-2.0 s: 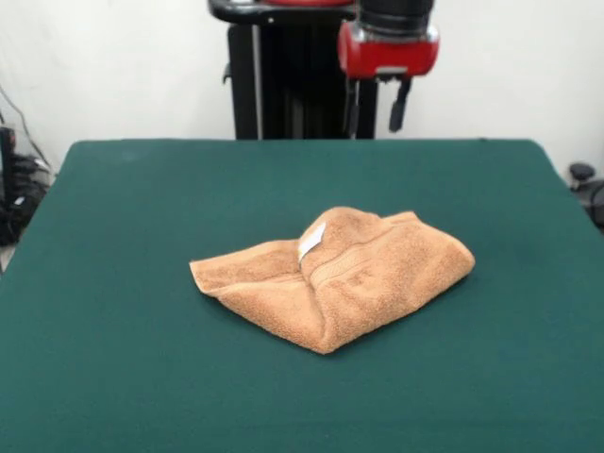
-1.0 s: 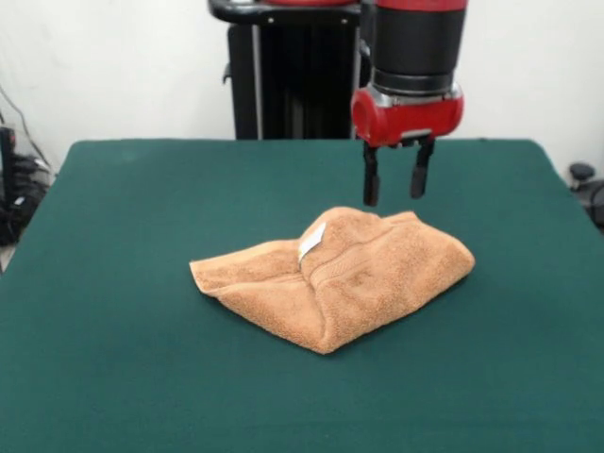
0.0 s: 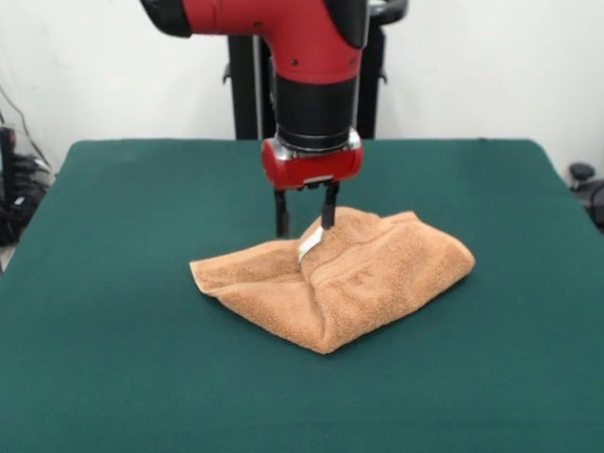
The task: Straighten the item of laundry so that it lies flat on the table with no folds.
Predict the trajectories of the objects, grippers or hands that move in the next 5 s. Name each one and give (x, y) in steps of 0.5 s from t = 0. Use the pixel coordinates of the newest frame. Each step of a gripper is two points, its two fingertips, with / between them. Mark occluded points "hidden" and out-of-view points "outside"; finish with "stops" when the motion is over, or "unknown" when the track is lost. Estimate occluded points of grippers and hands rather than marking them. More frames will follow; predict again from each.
orange towel: (343, 277) (344, 276) (345, 275) (345, 275) (346, 275) (346, 276) (348, 276) (358, 279) (385, 283) (411, 298) (421, 312)
gripper: (326, 229)/(294, 235) (341, 235)/(311, 243) (358, 238)/(329, 247) (361, 240)/(331, 249) (363, 256)/(334, 265) (347, 265)/(347, 265) (347, 263)/(347, 263) (369, 248)/(369, 248) (478, 249)/(478, 249) (584, 252)/(575, 255) outside/(590, 259)

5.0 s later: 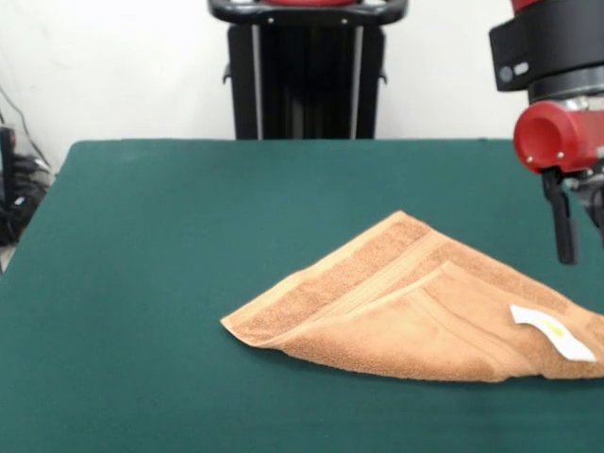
gripper: outside/(584, 260) outside (549, 236)/(512, 244) (481, 263)/(445, 270) (443, 283)/(408, 290) (436, 284)/(402, 292) (436, 283)/(402, 290) (432, 292)/(397, 299) (448, 297)/(413, 305) (459, 297)/(425, 305) (464, 298)/(432, 306)

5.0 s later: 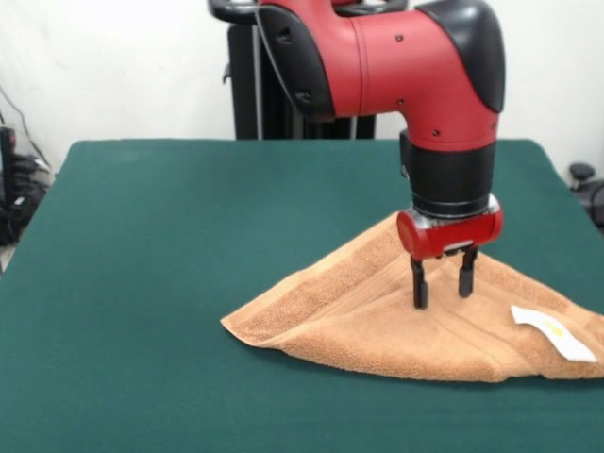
orange towel: (421, 312) (421, 312) (421, 312) (421, 312) (421, 311) (421, 311) (421, 311) (422, 310) (423, 311) (428, 313) (438, 307)
gripper: (464, 298)/(432, 306) (451, 300)/(451, 300) (451, 298)/(450, 298) (466, 295)/(435, 304) (467, 295)/(435, 304) (467, 296)/(436, 304) (465, 297)/(438, 304) (451, 301)/(451, 301) (452, 299)/(452, 299) (477, 290)/(477, 290) (517, 299)/(517, 299)

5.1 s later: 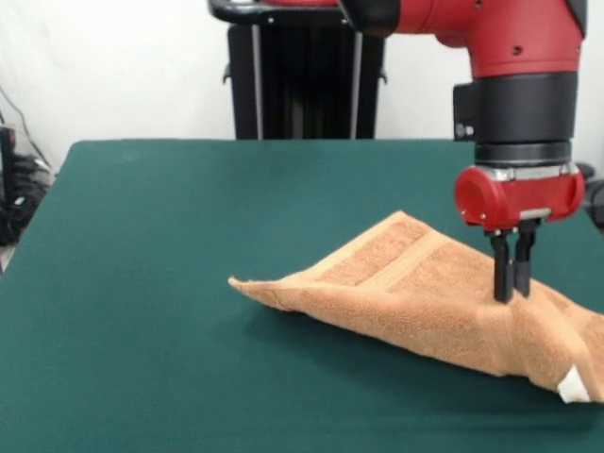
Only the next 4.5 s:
orange towel: (441, 306) (431, 311) (426, 319) (426, 325) (429, 330) (431, 344) stops
gripper: (520, 301)/(520, 301) (499, 318)/(499, 318) (465, 335)/(465, 335) (464, 368)/(464, 368) (478, 391)/(478, 391) (497, 395)/(460, 390) (505, 383)/(462, 376) (514, 334)/(464, 322) (421, 314)/(373, 304) (410, 322)/(365, 316)

